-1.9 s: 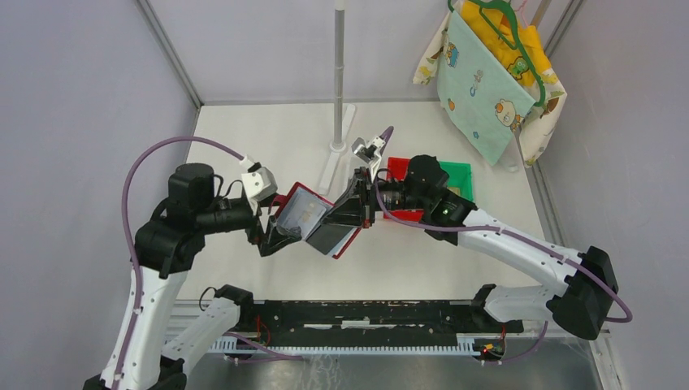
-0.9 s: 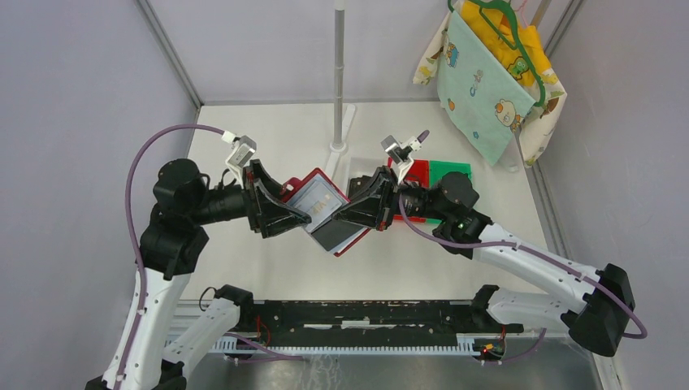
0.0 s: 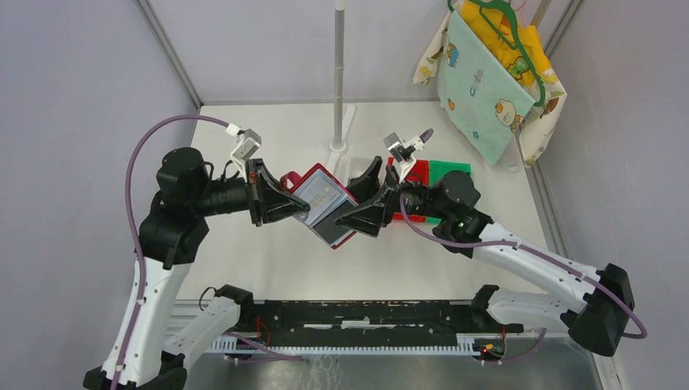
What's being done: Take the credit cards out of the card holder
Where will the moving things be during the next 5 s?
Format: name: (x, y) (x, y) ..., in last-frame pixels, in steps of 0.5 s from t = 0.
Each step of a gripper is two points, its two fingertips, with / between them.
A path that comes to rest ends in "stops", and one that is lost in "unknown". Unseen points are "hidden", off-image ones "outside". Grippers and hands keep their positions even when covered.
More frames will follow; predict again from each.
red card holder: (326, 206) (325, 217) (325, 224) (322, 228) (320, 232) (320, 230) (319, 230) (318, 223) (318, 208) (318, 195) (320, 191)
silver credit card: (320, 195) (318, 207) (318, 212) (314, 216) (310, 220) (310, 219) (309, 218) (308, 212) (310, 198) (312, 187) (314, 184)
robot's left gripper: (309, 203)/(310, 204) (308, 216)/(308, 217) (306, 202)/(309, 225) (305, 212)/(306, 223) (308, 214)/(308, 219) (308, 216)/(308, 231) (308, 223)/(308, 228) (309, 222)/(309, 224) (309, 203)/(309, 205) (312, 192)/(313, 193) (314, 190)/(315, 192)
robot's right gripper: (332, 219)/(331, 198) (318, 207)/(317, 202) (323, 207)/(323, 206) (318, 212)/(318, 211) (313, 215)/(312, 214) (312, 214)/(312, 213) (312, 212)/(312, 211) (309, 213)/(309, 210) (348, 189)/(350, 160) (328, 216)/(327, 201) (326, 209)/(321, 196)

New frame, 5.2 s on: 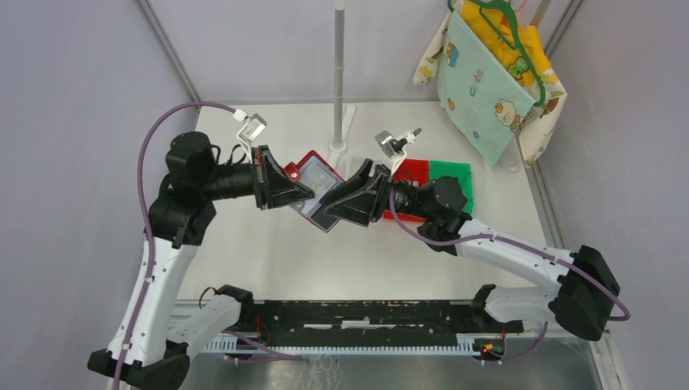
robot's right gripper: (324, 207)/(320, 197) (316, 198)/(316, 198) (322, 199)/(322, 199) (325, 201)/(325, 198) (320, 197)/(319, 193) (313, 192)/(313, 192) (323, 199)/(323, 199) (327, 200)/(327, 200) (331, 202)/(331, 202) (328, 200)/(327, 199) (334, 204)/(334, 204)

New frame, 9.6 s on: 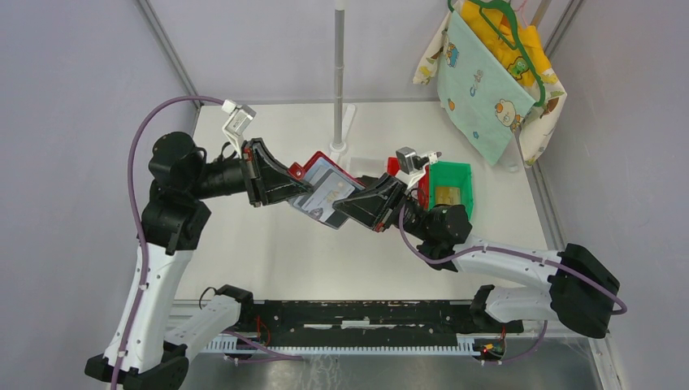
red card holder: (327, 191) (327, 187) (324, 181) (320, 174) (320, 175) (320, 177) (320, 176) (323, 171) (327, 159) (328, 158) (322, 161)
silver credit card: (329, 197) (339, 201) (358, 189) (378, 173) (407, 180) (405, 191) (404, 193) (404, 196) (404, 196) hidden (404, 196)
robot's left gripper: (313, 185)/(313, 186) (312, 182)/(312, 183) (307, 175)/(307, 177) (305, 168)/(306, 169) (305, 169)/(306, 171) (304, 173)/(304, 174) (304, 173)/(304, 174) (304, 170)/(305, 171) (308, 152)/(309, 153) (306, 152)/(306, 153) (287, 146)/(305, 167)
robot's right gripper: (333, 203)/(332, 202) (343, 207)/(343, 207) (362, 200)/(362, 200) (385, 176)/(385, 176) (411, 183)/(411, 183) (407, 189)/(407, 189) (405, 190)/(407, 190) (396, 172)/(419, 168) (361, 190)/(364, 175) (345, 196)/(339, 179) (334, 175)/(334, 174)

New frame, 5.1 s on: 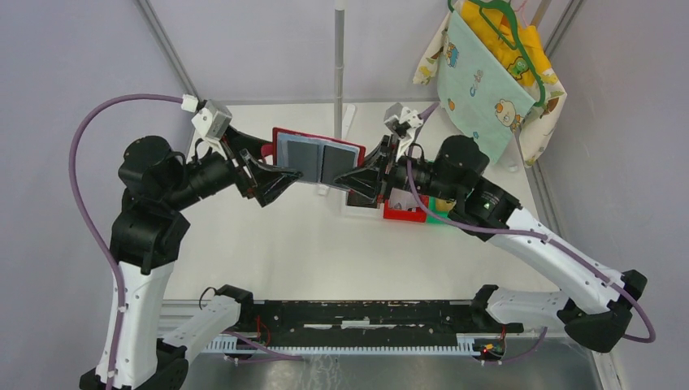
red card holder: (318, 159) (306, 189) (294, 218) (292, 219) (296, 198) (296, 191) (293, 193) (304, 208) (320, 227) (319, 232) (318, 233)
robot's left gripper: (280, 146)/(301, 170) (288, 167)/(301, 204) (297, 210)/(300, 237) (300, 226)/(300, 228) (303, 192)/(303, 193) (303, 182)/(303, 183) (305, 184)/(305, 185) (303, 188)/(306, 200) (304, 219)/(305, 227) (304, 235)/(304, 237) (303, 235)/(303, 240)
robot's right gripper: (335, 176)/(335, 174) (335, 225)/(335, 224) (314, 234)/(314, 233) (306, 236)/(307, 221) (335, 217)/(343, 185) (330, 197)/(325, 175) (319, 181)/(319, 179) (319, 182)/(319, 182) (321, 221)/(321, 221) (312, 219)/(312, 219) (310, 221)/(310, 221)

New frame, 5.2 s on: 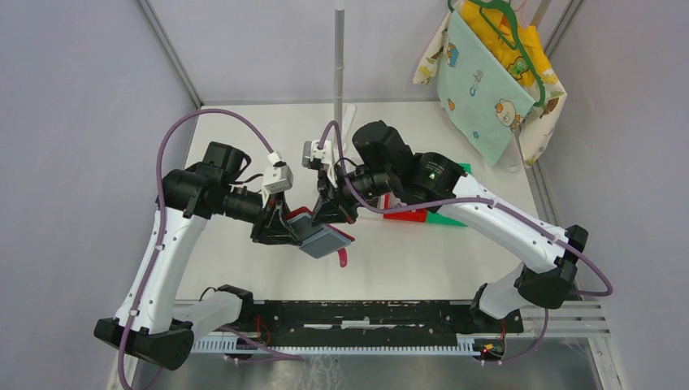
red card holder: (318, 233) (320, 221) (323, 215) (326, 217) (326, 221) (325, 224) (322, 217) (321, 205) (320, 191) stops
robot's left gripper: (304, 233)/(303, 241) (307, 225)/(307, 225) (309, 216)/(309, 222) (307, 205)/(309, 223) (310, 220)/(310, 232) (309, 221)/(308, 229) (309, 227)/(309, 230) (312, 213)/(312, 214) (314, 198)/(314, 199) stops
robot's right gripper: (310, 222)/(310, 222) (311, 240)/(312, 215) (318, 212)/(318, 211) (323, 214)/(323, 213) (321, 217)/(321, 216) (320, 219)/(320, 218) (317, 218)/(317, 217) (329, 202)/(334, 179) (334, 205)/(336, 191) (327, 205)/(326, 195) (320, 204)/(318, 197)

